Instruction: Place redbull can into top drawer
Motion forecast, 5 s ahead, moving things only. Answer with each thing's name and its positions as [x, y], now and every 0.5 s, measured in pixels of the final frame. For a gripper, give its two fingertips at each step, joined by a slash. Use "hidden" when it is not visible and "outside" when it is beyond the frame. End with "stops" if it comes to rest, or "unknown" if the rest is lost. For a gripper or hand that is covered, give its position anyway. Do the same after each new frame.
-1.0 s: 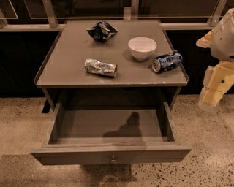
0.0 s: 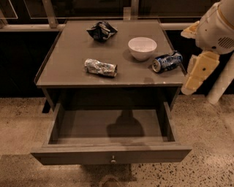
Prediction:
crumpled silver Red Bull can: [101, 68] [101, 68] [101, 68] [101, 68] [101, 68] [101, 67] [100, 66] [99, 65] [99, 65] [106, 67] [117, 75]
robot gripper: [186, 92]/[182, 34] [162, 81]/[163, 34] [159, 84]/[162, 35] [143, 83]/[146, 39] [127, 82]/[130, 42] [114, 81]/[116, 47] [107, 77]/[108, 54] [103, 74]/[103, 59] [102, 73]/[102, 59] [110, 76]/[111, 61] [121, 87]/[122, 69]

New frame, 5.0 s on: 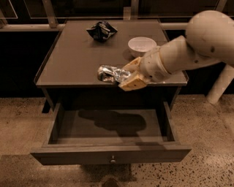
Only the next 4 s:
crumpled silver Red Bull can: [117, 75] [129, 92] [137, 106] [140, 109] [141, 113] [140, 118] [140, 121] [139, 122] [139, 130]
robot gripper: [121, 87]/[122, 69] [132, 104]/[134, 86] [139, 117]/[143, 101] [142, 120]/[146, 104] [143, 123]/[147, 109] [142, 127]/[147, 115] [141, 129]/[147, 117] [141, 131]/[146, 118] [140, 134]/[145, 119]

